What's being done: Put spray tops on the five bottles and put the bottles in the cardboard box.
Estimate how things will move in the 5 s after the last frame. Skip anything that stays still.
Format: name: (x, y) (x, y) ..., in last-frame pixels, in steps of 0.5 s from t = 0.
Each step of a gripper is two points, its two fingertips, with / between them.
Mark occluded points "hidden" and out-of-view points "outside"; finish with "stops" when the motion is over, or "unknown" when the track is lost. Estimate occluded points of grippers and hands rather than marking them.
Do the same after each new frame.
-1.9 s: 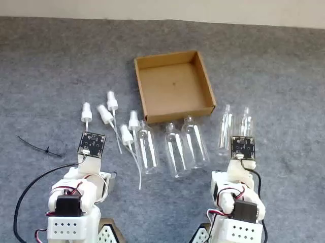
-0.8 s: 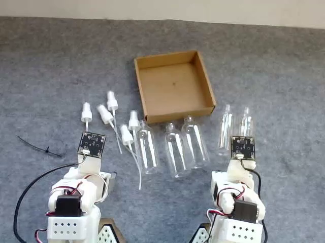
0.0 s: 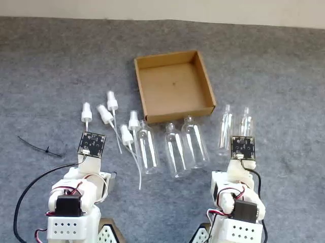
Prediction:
right gripper: (230, 167)/(236, 168) (230, 167)/(236, 168) (228, 167)/(234, 167) (228, 167)/(234, 167) (228, 167)/(234, 167) (228, 167)/(234, 167) (222, 167)/(228, 166) (213, 161)/(231, 162) (225, 147)/(244, 149) (221, 120)/(243, 119) (225, 120)/(247, 120)

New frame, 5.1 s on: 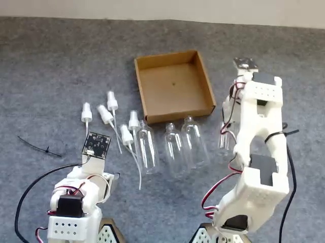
white spray top with tube: (87, 128) (87, 128) (87, 128) (87, 128) (87, 128) (87, 128) (87, 128) (87, 125) (88, 125) (80, 128) (79, 126)
left gripper: (97, 166)/(103, 167) (97, 166)/(103, 167) (91, 166)/(97, 167) (77, 166)/(83, 167) (62, 166)/(69, 167) (59, 139)/(79, 141) (57, 111)/(88, 116) (73, 111)/(95, 113) (85, 110)/(95, 111) (77, 111)/(88, 113) (75, 106)/(87, 108)
right gripper: (227, 121)/(249, 123) (232, 122)/(254, 124) (234, 132)/(256, 135) (243, 140)/(262, 143) (251, 147)/(269, 150) (255, 146)/(272, 150) (258, 145)/(275, 149) (256, 145)/(273, 149) (255, 145)/(273, 149) (254, 137)/(272, 140) (248, 123)/(267, 125)

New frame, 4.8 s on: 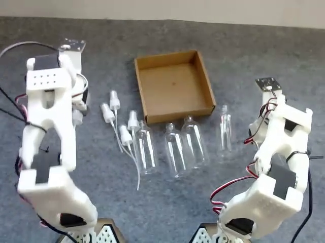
white spray top with tube: (76, 129) (84, 122) (91, 115) (131, 71) (171, 65) (177, 67) (181, 71) (179, 75) (178, 77) (177, 97) (175, 102)
left gripper: (72, 112)/(83, 114) (80, 96)/(93, 98) (88, 80)/(103, 83) (124, 37)/(144, 41) (168, 32)/(190, 39) (175, 34)/(198, 41) (183, 38)/(205, 46) (178, 44)/(198, 51) (177, 46)/(197, 53) (171, 72)/(188, 78) (160, 74)/(180, 81)
right gripper: (253, 132)/(271, 135) (240, 109)/(259, 110) (226, 87)/(248, 85) (173, 115)/(196, 105) (158, 124)/(182, 112) (158, 126)/(182, 114) (158, 127)/(182, 115) (158, 127)/(182, 115) (158, 127)/(182, 115) (159, 117)/(184, 106) (159, 114)/(185, 103)

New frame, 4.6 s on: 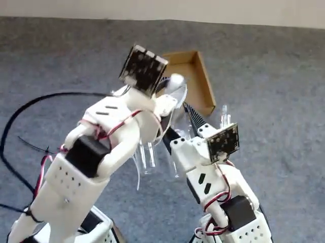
clear plastic bottle: (181, 128) (181, 128) (182, 128) (175, 118) (159, 86) (151, 59) (148, 64) (149, 78) (148, 84) (146, 60) (148, 60)
white spray top with tube: (176, 102) (175, 103) (173, 103) (167, 96) (153, 68) (146, 41) (144, 45) (146, 61) (147, 70) (145, 48) (147, 48)
left gripper: (169, 78)/(185, 84) (158, 73)/(178, 81) (147, 68)/(171, 77) (117, 68)/(144, 76) (77, 93)/(105, 95) (76, 120)/(101, 121) (99, 108)/(126, 112) (112, 99)/(140, 104) (112, 100)/(141, 106) (74, 120)/(102, 121) (73, 120)/(101, 119)
right gripper: (159, 114)/(185, 103) (159, 114)/(184, 103) (159, 113)/(184, 102) (155, 105)/(179, 95) (143, 77)/(166, 69) (137, 49)/(158, 44) (134, 56)/(157, 50) (133, 69)/(159, 62) (132, 75)/(159, 68) (135, 51)/(156, 47) (138, 51)/(158, 48)

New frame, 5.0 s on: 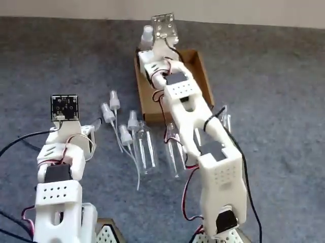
clear plastic bottle: (148, 60) hidden hidden hidden hidden (155, 63) stops
clear plastic bottle: (226, 132) (226, 132) (226, 132) (226, 132) (226, 132) (226, 132) (226, 132) hidden hidden hidden (294, 127)
clear plastic bottle: (194, 143) (194, 143) (194, 143) (194, 143) (194, 143) (194, 143) (194, 143) (194, 143) (217, 147) (224, 153) (230, 160)
clear plastic bottle: (176, 151) (176, 151) (176, 151) (176, 151) (176, 151) (176, 151) (176, 151) (176, 151) (186, 149) stops
white spray top with tube: (147, 48) hidden hidden hidden hidden (156, 49) stops
left gripper: (73, 120)/(101, 119) (73, 120)/(101, 119) (73, 120)/(101, 119) (73, 120)/(101, 119) (73, 120)/(101, 119) (73, 120)/(101, 119) (73, 120)/(101, 119) (73, 120)/(101, 119) (73, 120)/(101, 119) (73, 123)/(101, 124) (73, 127)/(101, 129)
right gripper: (138, 51)/(158, 48) (139, 52)/(161, 49) (140, 53)/(163, 50) (141, 53)/(166, 51) (142, 53)/(167, 51) (166, 83)/(190, 79) (175, 123)/(199, 118) (181, 137)/(204, 131) (213, 139)/(235, 138) (217, 142)/(239, 140) (222, 144)/(243, 142)

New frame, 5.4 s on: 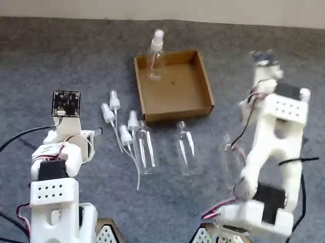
clear plastic bottle: hidden (288, 128) (288, 128) (281, 136) (252, 161) hidden hidden hidden hidden hidden hidden
clear plastic bottle: (146, 148) (146, 148) (146, 148) (146, 148) (146, 148) (143, 149) (141, 149) (138, 150) stops
white spray top with tube: (114, 127) (114, 127) (114, 127) (114, 127) (114, 127) hidden hidden hidden (92, 138) (93, 150) (93, 157)
white spray top with tube: (116, 115) (116, 115) (116, 115) (116, 115) (116, 115) (109, 120) (102, 124) (98, 124) (98, 120) hidden hidden
white spray top with tube: (132, 149) (132, 149) (132, 149) (132, 149) (132, 149) (126, 151) (121, 152) (117, 153) (115, 153) (117, 153) (118, 153)
white spray top with tube: (134, 135) (134, 135) (134, 135) (134, 135) (134, 135) (131, 135) (129, 135) (126, 134) stops
left gripper: (73, 128)/(102, 130) (74, 131)/(103, 133) (74, 131)/(103, 133) (75, 133)/(104, 136) (74, 127)/(102, 129) (79, 123)/(104, 125) (84, 119)/(105, 121) (86, 115)/(105, 117) (85, 117)/(104, 120) (87, 125)/(107, 132) (88, 133)/(109, 142)
right gripper: (245, 121)/(267, 124) (265, 115)/(288, 119) (272, 121)/(294, 125) (261, 134)/(284, 138) (235, 147)/(255, 149) (236, 146)/(256, 148) (238, 144)/(256, 146) stops

